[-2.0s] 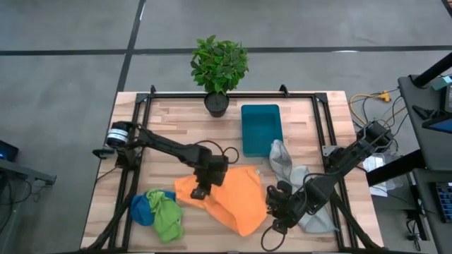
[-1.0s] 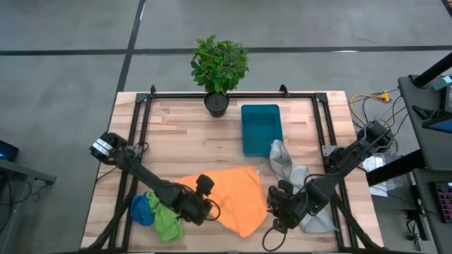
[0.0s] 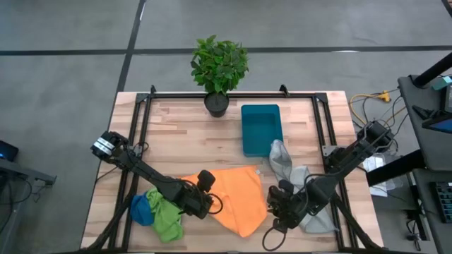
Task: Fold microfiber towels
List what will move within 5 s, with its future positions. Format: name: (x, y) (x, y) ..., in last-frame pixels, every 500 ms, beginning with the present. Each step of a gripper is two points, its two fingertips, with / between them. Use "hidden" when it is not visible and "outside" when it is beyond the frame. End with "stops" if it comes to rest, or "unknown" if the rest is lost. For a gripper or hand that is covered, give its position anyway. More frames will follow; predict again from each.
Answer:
orange microfiber towel: (227, 198) (227, 198) (223, 204) (222, 208) (221, 208) (221, 208) (222, 193) (220, 188) (220, 188) (223, 190) (226, 192)
robot's left gripper: (210, 189)/(207, 193) (209, 196)/(209, 196) (187, 231)/(187, 231) (185, 233)/(184, 235) (189, 202)/(188, 209) (185, 187)/(185, 187) (188, 162)/(188, 162) (187, 153)/(187, 153) (186, 154)/(186, 154) (184, 161)/(184, 161) (197, 165)/(197, 165)
robot's right gripper: (268, 211)/(268, 208) (267, 211)/(268, 208) (264, 212)/(265, 209) (262, 212)/(262, 209) (260, 209)/(260, 206) (259, 209)/(260, 207) (259, 208)/(260, 206) (249, 219)/(249, 216) (250, 218)/(249, 211) (257, 212)/(257, 211) (266, 219)/(266, 219)

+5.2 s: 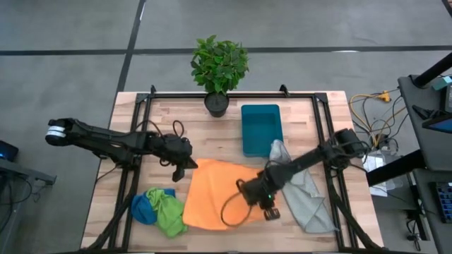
robot's left gripper: (197, 168)/(197, 168) (196, 177)/(196, 177) (200, 184)/(200, 184) (201, 185)/(201, 185) (201, 185)/(201, 185) (201, 185)/(201, 185) (190, 205)/(190, 205) (182, 218)/(182, 218) (187, 227)/(187, 227) (188, 217)/(184, 227) (189, 215)/(186, 226)
robot's right gripper: (262, 208)/(262, 208) (256, 200)/(255, 194) (255, 215)/(256, 206) (255, 213)/(255, 207) (258, 208)/(259, 207) (260, 216)/(260, 216) (273, 233)/(273, 233) (269, 237)/(269, 237) (271, 241)/(271, 241) stops

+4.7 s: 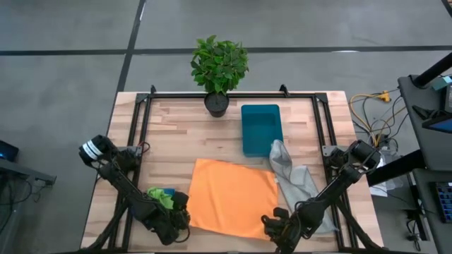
orange microfiber towel: (232, 199) (232, 199) (231, 202) (230, 204) (228, 206) (227, 208) (228, 206) (229, 203) (230, 201) (230, 198) (230, 196)
robot's left gripper: (188, 212)/(185, 223) (189, 216)/(187, 225) (186, 217)/(185, 217) (179, 233)/(179, 233) (180, 229)/(180, 229) (180, 228)/(180, 228) (180, 228)/(180, 228) (175, 231)/(175, 231) (181, 213)/(181, 213) (184, 192)/(184, 192) (190, 177)/(190, 177)
robot's right gripper: (271, 241)/(271, 241) (271, 241)/(271, 241) (271, 242)/(271, 242) (280, 251)/(280, 251) (267, 250)/(266, 248) outside/(264, 246) (268, 242)/(268, 242) (270, 247)/(270, 247) (274, 227)/(274, 227) (273, 206)/(273, 206) (271, 197)/(271, 197)

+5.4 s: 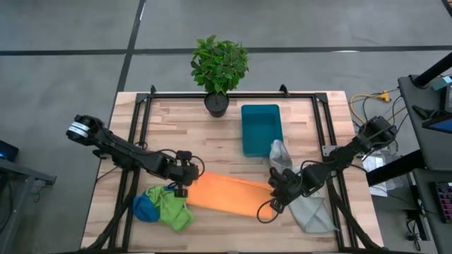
teal plastic bin: (262, 131) (262, 131) (262, 131) (262, 131) (262, 131) (262, 131) (262, 131) (262, 131) (261, 131) (258, 138) (253, 139)
robot's left gripper: (193, 176)/(193, 176) (194, 171)/(194, 171) (194, 168)/(194, 168) (194, 159)/(195, 167) (196, 176)/(196, 177) (193, 194)/(193, 194) (198, 216)/(198, 216) (221, 199)/(221, 199) (257, 178)/(257, 178) (239, 174)/(239, 174) (228, 170)/(228, 170)
robot's right gripper: (271, 194)/(271, 194) (273, 198)/(273, 198) (275, 195)/(275, 195) (273, 188)/(276, 184) (260, 197)/(261, 196) (263, 190)/(263, 190) (254, 178)/(254, 178) (258, 193)/(258, 193) (263, 211)/(263, 211) (260, 202)/(260, 202) (259, 196)/(259, 196)

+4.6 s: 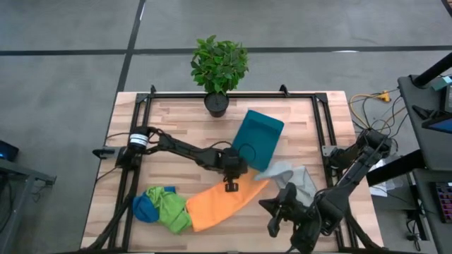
orange microfiber towel: (225, 198) (221, 195) (217, 193) (213, 191) (213, 192) (217, 191) (219, 190) (219, 190) (219, 190) (220, 190) (214, 177)
teal plastic bin: (257, 140) (252, 138) (248, 137) (243, 135) (243, 135) (255, 125) (261, 119) (263, 116) stops
robot's left gripper: (238, 173)/(238, 173) (224, 171)/(224, 171) (207, 163)/(207, 163) (201, 157)/(201, 157) (196, 158)/(196, 158) (196, 160)/(196, 160) (196, 161)/(196, 161) (196, 166)/(196, 166) (211, 175)/(211, 175) (232, 170)/(232, 170) (217, 148)/(217, 148)
robot's right gripper: (259, 201)/(259, 201) (258, 193)/(258, 193) (253, 163)/(253, 163) (229, 159)/(229, 159) (225, 165)/(225, 165) (256, 152)/(256, 152) (269, 139)/(269, 139) (270, 138)/(270, 138) (247, 169)/(247, 169) (256, 191)/(256, 191) (266, 195)/(266, 195)

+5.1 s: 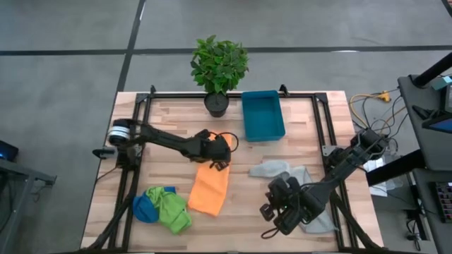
orange microfiber towel: (213, 174) (213, 173) (215, 177) (218, 181) (218, 181) (218, 181) (218, 181) (217, 184) stops
robot's left gripper: (219, 147)/(219, 147) (207, 189)/(207, 189) (224, 210)/(224, 210) (217, 218)/(217, 218) (201, 229)/(201, 229) (206, 211)/(202, 222) (208, 217)/(202, 227) (204, 220)/(204, 222) stops
robot's right gripper: (266, 193)/(266, 193) (264, 190)/(264, 190) (265, 192)/(265, 192) (257, 217)/(257, 217) (248, 215)/(248, 215) (245, 214)/(244, 211) (246, 214)/(245, 210) (246, 214)/(245, 210) (247, 218)/(244, 210) (239, 227)/(233, 220) (240, 226)/(237, 223)

